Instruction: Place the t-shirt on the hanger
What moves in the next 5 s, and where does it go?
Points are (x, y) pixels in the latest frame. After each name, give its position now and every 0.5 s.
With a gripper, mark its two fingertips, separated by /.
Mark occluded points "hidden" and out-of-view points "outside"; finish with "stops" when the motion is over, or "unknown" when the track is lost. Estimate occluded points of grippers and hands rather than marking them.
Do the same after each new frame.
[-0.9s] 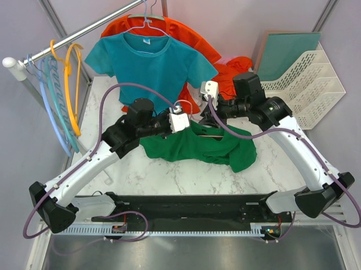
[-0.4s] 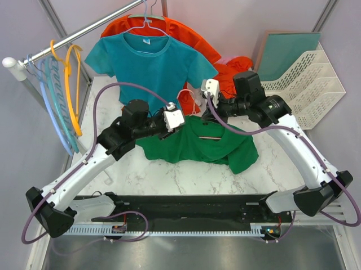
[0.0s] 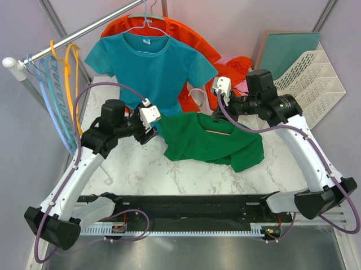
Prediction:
green t-shirt: (210, 140) (210, 144) (208, 144) (207, 140) (214, 114) (223, 74) (220, 124) (203, 136) (168, 107) (149, 90) (145, 90)
pink hanger: (210, 121) (210, 125) (211, 124) (212, 119) (218, 78) (246, 36) (223, 85) (199, 92) (165, 61) (144, 44) (136, 44)
robot's left gripper: (151, 119)/(158, 132) (153, 125)/(157, 140) (149, 132)/(149, 132) (140, 128)/(140, 128) (142, 119)/(152, 138) (143, 125)/(153, 145) (143, 126)/(152, 148) (141, 120)/(151, 142) (134, 128)/(147, 149) stops
robot's right gripper: (212, 115)/(212, 115) (214, 121)/(214, 121) (217, 122)/(217, 122) (220, 119)/(220, 119) (225, 76)/(225, 76) (267, 16)/(267, 16) (228, 73)/(228, 73) (214, 92)/(214, 92) (170, 45)/(170, 45) (146, 34)/(146, 34) (139, 39)/(139, 39)

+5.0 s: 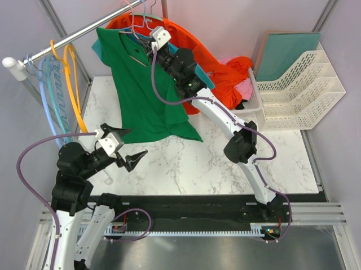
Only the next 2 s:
green t-shirt: (145, 90) (150, 91) (150, 89) (138, 83) (130, 78)
teal t-shirt: (152, 74) (152, 75) (152, 75) (149, 69) (146, 64)
robot's left gripper: (132, 129)/(147, 149) (133, 134)/(147, 148) (164, 133)/(173, 147) (165, 125)/(168, 130) (160, 112)/(169, 128)
robot's right gripper: (139, 39)/(139, 39) (136, 52)/(153, 37) (176, 48)/(198, 27) (199, 74)/(221, 55) (211, 81)/(232, 64)

